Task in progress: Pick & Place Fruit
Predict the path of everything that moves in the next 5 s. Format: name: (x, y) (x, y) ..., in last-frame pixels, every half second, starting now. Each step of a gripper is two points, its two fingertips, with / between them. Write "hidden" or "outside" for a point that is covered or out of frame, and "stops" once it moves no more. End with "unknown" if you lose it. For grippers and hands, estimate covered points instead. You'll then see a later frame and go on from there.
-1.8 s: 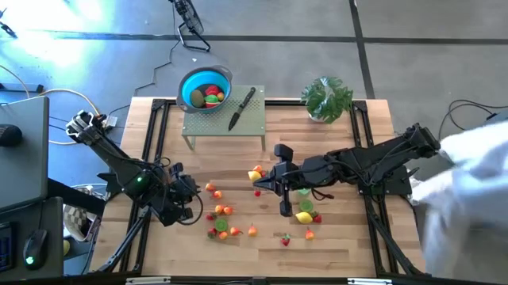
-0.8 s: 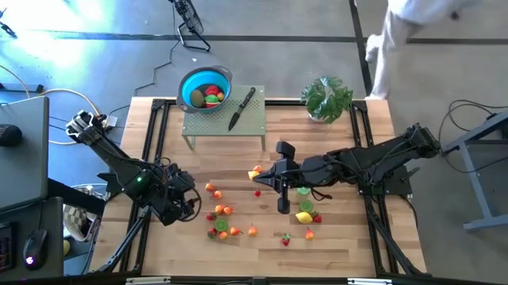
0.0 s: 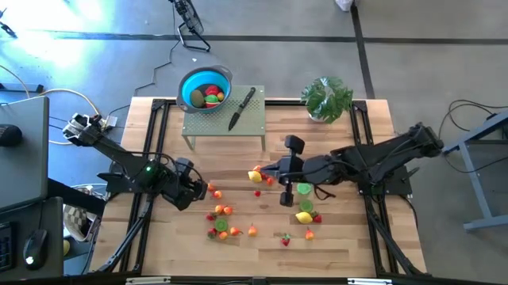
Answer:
robot's left gripper: (192, 180)/(207, 186) (192, 181)/(207, 185) (192, 181)/(207, 183) (193, 188)/(209, 186) (198, 190)/(214, 187) (202, 187)/(219, 185) (201, 187)/(218, 185) (200, 187)/(217, 185) (203, 189)/(219, 187) stops
robot's right gripper: (263, 169)/(263, 169) (245, 154)/(245, 154) (242, 144)/(242, 144) (256, 138)/(256, 138) (280, 128)/(280, 128) stops

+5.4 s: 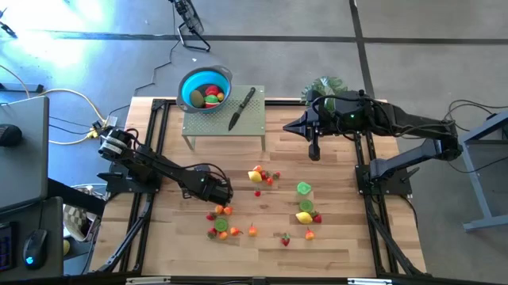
orange-red toy cherry: hidden hidden hidden hidden (221, 178) (220, 151) (212, 130) (205, 109) hidden hidden hidden
robot's left gripper: (207, 189)/(215, 188) (206, 188)/(214, 188) (207, 187)/(214, 187) (210, 184)/(217, 185) (220, 180)/(225, 181) (223, 152)/(223, 156) (213, 127)/(217, 130) (206, 108)/(210, 109) (200, 89)/(206, 89) (205, 85)/(211, 84) (203, 84)/(210, 84)
robot's right gripper: (284, 129)/(284, 129) (284, 129)/(284, 129) (284, 129)/(284, 129) (284, 129)/(284, 129) (284, 129)/(284, 129) (284, 129)/(284, 129) (284, 130)/(284, 130) (287, 107)/(287, 107) (292, 89)/(292, 89) stops

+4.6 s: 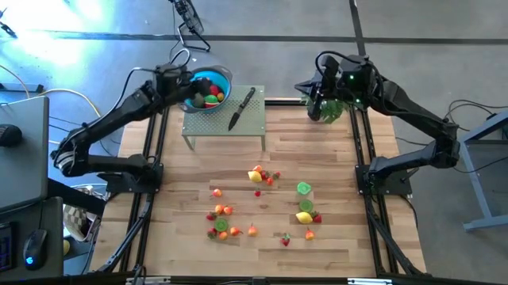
robot's left gripper: (206, 83)/(212, 82) (205, 84)/(212, 85) (205, 86)/(212, 87) (203, 86)/(214, 88) (205, 87)/(215, 88) (215, 95)/(219, 96) (232, 125)/(233, 127) (239, 160)/(239, 160) (216, 173)/(216, 173) (232, 190)/(232, 190) (227, 188)/(227, 188)
robot's right gripper: (295, 88)/(295, 88) (295, 89)/(295, 89) (296, 91)/(296, 91) (296, 91)/(296, 91) (296, 92)/(296, 92) (294, 114)/(294, 114) (297, 141)/(297, 141) (293, 169)/(293, 169) (277, 163)/(277, 163) (276, 166)/(276, 166) (267, 161)/(267, 161)

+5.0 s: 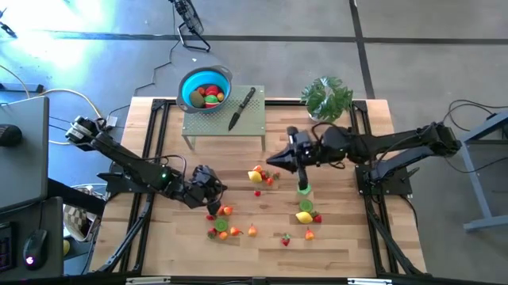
robot's left gripper: (227, 188)/(227, 188) (225, 188)/(225, 188) (224, 192)/(224, 192) (220, 195)/(220, 195) (217, 194)/(217, 194) (217, 194)/(217, 194) (214, 191)/(217, 196) (210, 187)/(219, 199) (206, 183)/(215, 195) (209, 184)/(218, 197) (212, 187)/(221, 199)
robot's right gripper: (267, 161)/(267, 161) (250, 159)/(250, 159) (226, 147)/(226, 147) (233, 151)/(233, 151) (253, 158)/(253, 158) (266, 156)/(266, 156) (270, 158)/(270, 158) (270, 157)/(270, 157) (274, 156)/(274, 156) stops

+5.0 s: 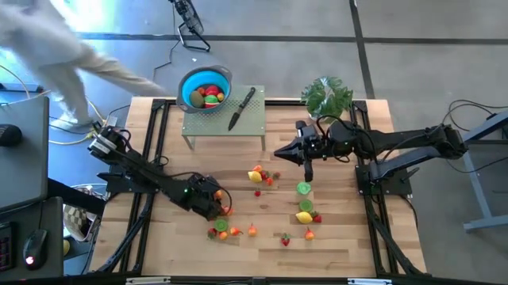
yellow-orange toy cherry: (218, 194) (219, 194) (218, 193) (217, 190) (215, 184) (212, 175) (207, 160) (210, 127) (204, 108) (207, 93) (209, 91)
robot's left gripper: (212, 187)/(221, 199) (214, 190)/(220, 200) (214, 192)/(219, 198) (214, 191)/(218, 197) (216, 186)/(219, 191) (214, 177)/(216, 181) (211, 159)/(212, 164) (211, 127)/(214, 130) (206, 109)/(210, 111) (207, 94)/(212, 95) (208, 83)/(214, 85)
robot's right gripper: (275, 154)/(275, 154) (275, 154)/(275, 154) (275, 154)/(275, 154) (275, 153)/(275, 153) (275, 153)/(275, 153) (274, 150)/(274, 150) (274, 145)/(274, 145) (276, 123)/(276, 123) (279, 112)/(279, 112) (282, 104)/(282, 104) (285, 99)/(285, 99)

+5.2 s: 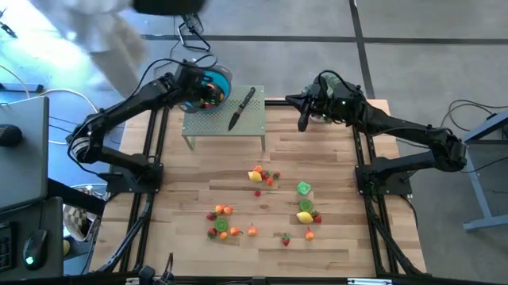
robot's left gripper: (207, 89)/(213, 91) (204, 90)/(210, 92) (203, 90)/(211, 92) (204, 88)/(212, 90) (208, 91)/(213, 93) (215, 102)/(219, 106) (213, 116)/(216, 122) (209, 130)/(211, 136) (210, 138)/(211, 144) stops
robot's right gripper: (285, 98)/(285, 98) (285, 100)/(286, 100) (286, 100)/(286, 100) (286, 100)/(286, 100) (286, 100)/(286, 100) (282, 110)/(282, 110) (280, 122)/(280, 122) (283, 132)/(283, 131) (274, 161)/(274, 161) (272, 179)/(273, 175) (272, 187)/(274, 176)

